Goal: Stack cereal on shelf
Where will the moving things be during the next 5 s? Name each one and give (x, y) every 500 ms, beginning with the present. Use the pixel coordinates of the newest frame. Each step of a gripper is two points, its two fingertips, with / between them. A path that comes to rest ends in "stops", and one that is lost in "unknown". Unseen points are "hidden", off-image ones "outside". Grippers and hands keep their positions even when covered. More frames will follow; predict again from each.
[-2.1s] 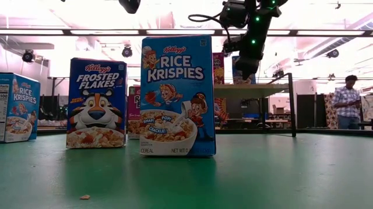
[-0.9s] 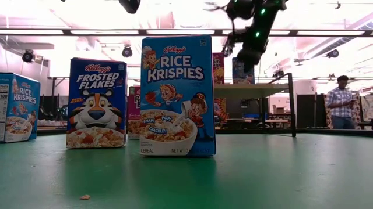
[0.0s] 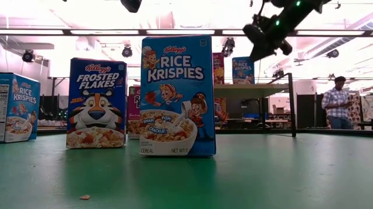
robot's left gripper: outside outside outside outside outside (168, 40)/(170, 21) (162, 59)/(161, 51) (156, 73)/(152, 73) (152, 89)/(149, 90) (152, 88)/(149, 89) (151, 93)/(148, 95)
robot's right gripper: (248, 60)/(248, 60) (252, 78)/(252, 78) (251, 75)/(251, 75) (247, 61)/(247, 61) (242, 35)/(242, 35) (243, 25)/(243, 25) (244, 27)/(244, 27) (256, 20)/(256, 20) stops

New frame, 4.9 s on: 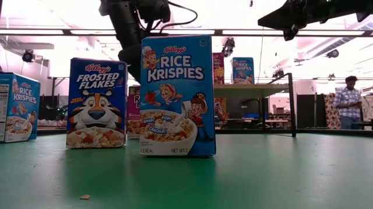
purple Raisin Bran box: (146, 113) (146, 113) (145, 113) (145, 111) (161, 86) (203, 33) (207, 48) (202, 60) (198, 63) (196, 64) hidden
robot's left gripper: (152, 91)/(149, 93) (149, 96)/(146, 98) (149, 96)/(146, 97) (149, 96)/(147, 97) (159, 72)/(158, 70) (199, 18)/(200, 15) (205, 40)/(208, 38) (203, 44)/(206, 42) (202, 45)/(206, 42) (203, 43)/(206, 42) (206, 49)/(209, 50)

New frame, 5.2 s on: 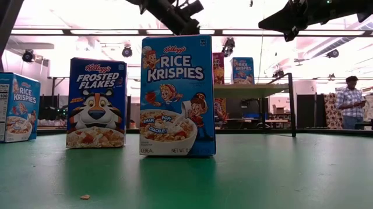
purple Raisin Bran box: hidden hidden hidden hidden hidden hidden (205, 64) (208, 64) (213, 64) (216, 65) (217, 65)
robot's left gripper: (206, 50)/(209, 51) (209, 47)/(210, 48) (206, 43)/(208, 44) (191, 19)/(192, 19) (176, 47)/(176, 47) (178, 57)/(178, 57) (189, 62)/(189, 62) (196, 60)/(196, 60) (200, 62)/(200, 62) (203, 61)/(203, 61) (206, 57)/(206, 57)

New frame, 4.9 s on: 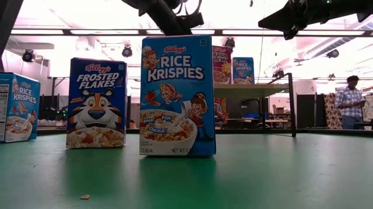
robot's left gripper: (199, 61)/(199, 61) (213, 49)/(213, 49) (207, 51)/(207, 51) (199, 51)/(199, 51) (195, 55)/(195, 55) (193, 48)/(193, 48) (176, 27)/(176, 27) (172, 24)/(172, 24) (147, 38)/(147, 38) (55, 69)/(55, 69) (38, 71)/(45, 72)
robot's right gripper: (259, 23)/(259, 23) (259, 23)/(259, 23) (259, 23)/(259, 23) (255, 24)/(255, 24) (244, 43)/(244, 43) (235, 51)/(235, 51) (227, 52)/(227, 52) (227, 53)/(227, 53) (238, 33)/(238, 33) (243, 23)/(243, 23) (244, 29)/(244, 29)

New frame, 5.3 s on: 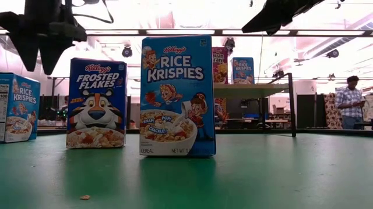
blue Rice Krispies box: (15, 107) (15, 107) (16, 108) (77, 77) (147, 40) (214, 7) (237, 21) (244, 42) (247, 47) (246, 49) (239, 54)
robot's left gripper: (30, 71)/(46, 74) (6, 73)/(25, 79) (6, 82)/(26, 87) (12, 84)/(25, 87) (102, 35)/(107, 28) outside (224, 8)/(227, 6) (233, 30)/(237, 29) (236, 34)/(241, 34) (236, 38)/(243, 38) (234, 39)/(241, 39)
robot's right gripper: (244, 30)/(244, 30) (245, 31)/(245, 31) (245, 31)/(245, 31) (245, 31)/(245, 31) (259, 29)/(259, 29) (270, 20)/(270, 20) (280, 12)/(280, 12) (291, 1)/(291, 1) (291, 1)/(291, 1) outside (288, 2)/(288, 2)

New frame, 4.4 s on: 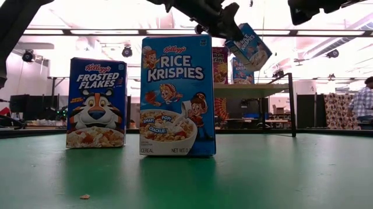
blue Rice Krispies box: (248, 48) (241, 52) (234, 57) (227, 62) (226, 62) (228, 62) (231, 64) stops
robot's left gripper: (237, 37)/(242, 36) (234, 39)/(241, 39) (235, 38)/(240, 37) (235, 38)/(240, 38) (235, 39)/(239, 38) (236, 38)/(240, 37) (239, 27)/(243, 26) (232, 11)/(235, 10) outside (189, 14)/(191, 13) (187, 20)/(189, 21)
robot's right gripper: (291, 1)/(291, 1) (288, 2)/(288, 2) (274, 12)/(274, 12) (238, 44)/(238, 44) (222, 67)/(222, 67) (223, 65)/(223, 65) (229, 62)/(229, 62) (233, 63)/(233, 63) (235, 51)/(235, 51) (238, 16)/(238, 16) (232, 36)/(232, 36)

